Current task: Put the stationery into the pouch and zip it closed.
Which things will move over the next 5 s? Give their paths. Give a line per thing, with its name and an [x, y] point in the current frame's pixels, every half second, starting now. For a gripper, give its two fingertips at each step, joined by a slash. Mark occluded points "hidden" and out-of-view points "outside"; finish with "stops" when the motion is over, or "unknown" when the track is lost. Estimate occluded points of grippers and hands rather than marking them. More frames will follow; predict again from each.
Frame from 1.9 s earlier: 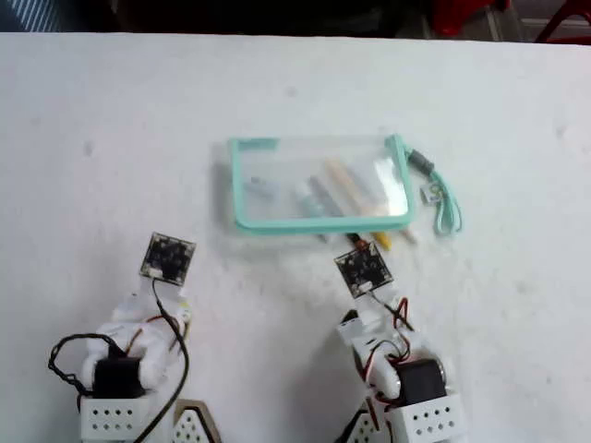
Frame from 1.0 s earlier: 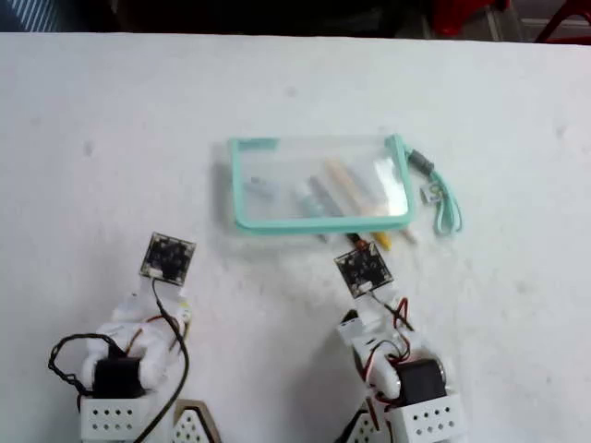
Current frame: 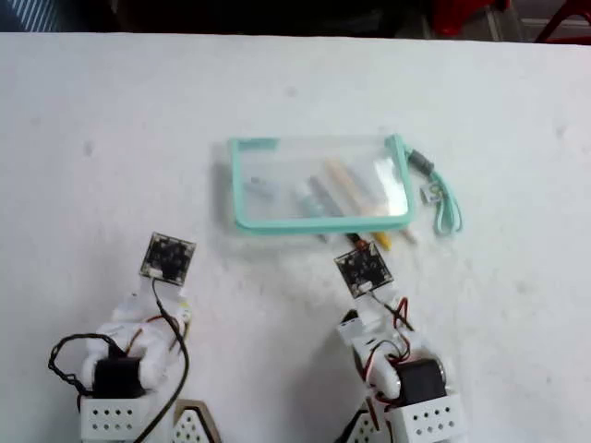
left gripper: [175, 287]/[182, 290] [175, 287]/[182, 290] [175, 287]/[182, 290] [173, 276]/[179, 278] [186, 256]/[192, 258] [189, 235]/[195, 237] [193, 214]/[198, 216] [186, 216]/[190, 218] stops
right gripper: [352, 305]/[358, 303] [352, 305]/[358, 303] [352, 305]/[358, 303] [347, 275]/[354, 273] [359, 231]/[366, 229] [380, 229]/[386, 228] [401, 228]/[407, 228] [393, 248]/[400, 246] [393, 248]/[400, 246] [386, 258]/[392, 255] [389, 257]/[395, 254]

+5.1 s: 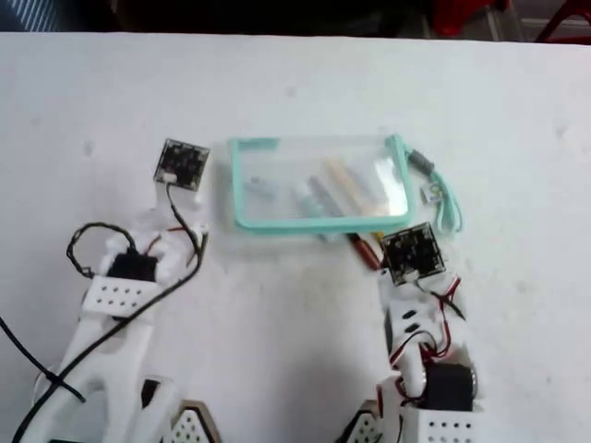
clear pouch with teal zipper: [321, 185] [321, 185] [321, 185] [321, 185] [319, 184] [313, 186] [301, 185] [279, 180] [261, 176] [254, 176] [248, 175]
left gripper: [187, 216]/[193, 218] [187, 216]/[193, 218] [187, 216]/[193, 218] [187, 216]/[193, 218] [187, 216]/[193, 218] [187, 216]/[194, 218] [181, 217]/[198, 220] [169, 218]/[205, 224] [155, 221]/[210, 229] [139, 228]/[204, 239] [122, 235]/[198, 249]
right gripper: [390, 256]/[396, 253] [409, 193]/[417, 190] [434, 150]/[447, 148] [410, 157]/[433, 145] [406, 164]/[429, 153] [405, 163]/[420, 156] [383, 151]/[395, 145] [332, 121]/[345, 115] [289, 98]/[301, 91] [272, 98]/[285, 91] [256, 98]/[269, 90]

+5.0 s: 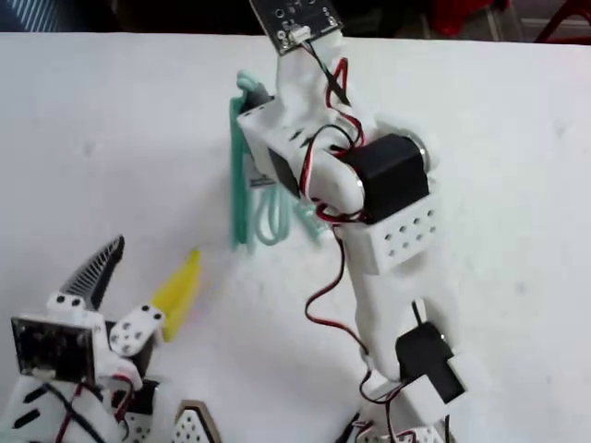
clear pouch with teal zipper: [248, 175] [243, 177] [238, 180] [235, 175] [235, 172] [221, 215] [216, 212] [215, 217] [209, 216] [203, 195] [202, 196]
left gripper: [122, 235]/[198, 249] [130, 225]/[204, 239] [138, 215]/[211, 228] [146, 206]/[218, 220] [100, 214]/[182, 220] [74, 255]/[167, 255] [83, 280]/[175, 289] [137, 247]/[212, 270] [166, 218]/[240, 238] [175, 213]/[212, 221] [179, 221]/[194, 224]
right gripper: [256, 98]/[269, 90] [256, 99]/[269, 91] [256, 99]/[269, 92] [256, 100]/[269, 92] [241, 104]/[256, 97] [239, 124]/[259, 111] [243, 131]/[265, 114] [240, 142]/[266, 119] [239, 142]/[269, 118] [255, 116]/[279, 101] [270, 117]/[286, 107]

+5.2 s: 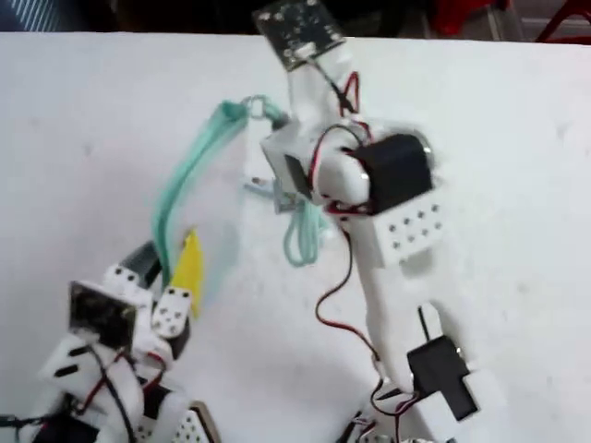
clear pouch with teal zipper: [202, 203] [226, 198] [226, 216] [216, 224] [205, 212] [216, 198] [226, 202] [223, 208] [219, 211] [220, 213] [225, 215]
left gripper: [180, 226]/[193, 229] [204, 213]/[216, 217] [203, 222]/[240, 240] [196, 228]/[244, 245] [186, 219]/[207, 223] [203, 202]/[216, 205] [207, 211]/[235, 218] [206, 215]/[227, 220] [205, 215]/[218, 219] stops
right gripper: [275, 126]/[287, 117] [278, 129]/[290, 120] [257, 137]/[270, 127] [239, 145]/[252, 135] [236, 143]/[250, 132] [238, 135]/[255, 124] [239, 130]/[256, 119] [240, 140]/[255, 130] [229, 167]/[243, 157] [214, 206]/[227, 196] [213, 245]/[224, 233]

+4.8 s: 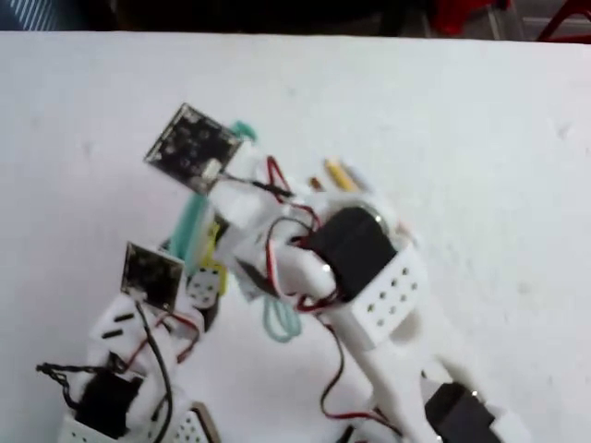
clear pouch with teal zipper: [223, 214] [226, 216] [218, 212] [211, 211] [213, 212] [226, 219] [231, 224] [233, 227] [234, 230] [220, 217] [215, 215]
left gripper: [208, 218]/[219, 221] [208, 218]/[219, 222] [206, 217]/[217, 221] [202, 220]/[213, 223] [202, 222]/[222, 227] [208, 222]/[254, 237] [211, 222]/[252, 239] [211, 222]/[251, 241] [212, 226]/[250, 250] [207, 223]/[224, 234] [206, 222]/[219, 230]
right gripper: [216, 222]/[228, 211] [210, 265]/[227, 242] [214, 244]/[253, 183] [216, 165]/[255, 131] [217, 152]/[257, 129] [226, 167]/[268, 140] [226, 197]/[272, 150] [220, 217]/[261, 144] [224, 236]/[249, 147] [233, 188]/[270, 135] [210, 186]/[249, 143]

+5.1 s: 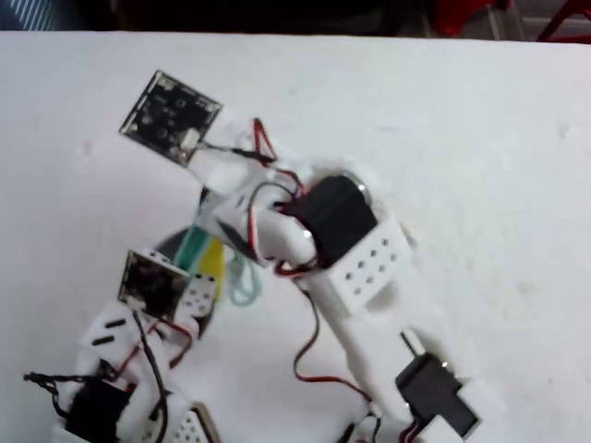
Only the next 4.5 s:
clear pouch with teal zipper: [215, 215] [233, 223] [236, 231] [242, 238] [238, 239] [237, 241] [228, 231] [215, 217] [199, 205] [205, 202]
left gripper: [206, 222]/[219, 230] [211, 226]/[255, 246] [215, 231]/[257, 265] [214, 235]/[258, 278] [210, 237]/[249, 278] [206, 235]/[243, 277] [205, 232]/[231, 260] [197, 225]/[212, 236] [177, 211]/[189, 214] [184, 198]/[196, 201]
right gripper: [204, 188]/[243, 146] [226, 192]/[264, 152] [225, 215]/[262, 165] [237, 237]/[256, 164] [234, 253]/[245, 174] [231, 255]/[258, 174] [238, 218]/[274, 166] [266, 174]/[308, 153] [331, 159]/[368, 141] [345, 166]/[375, 152]

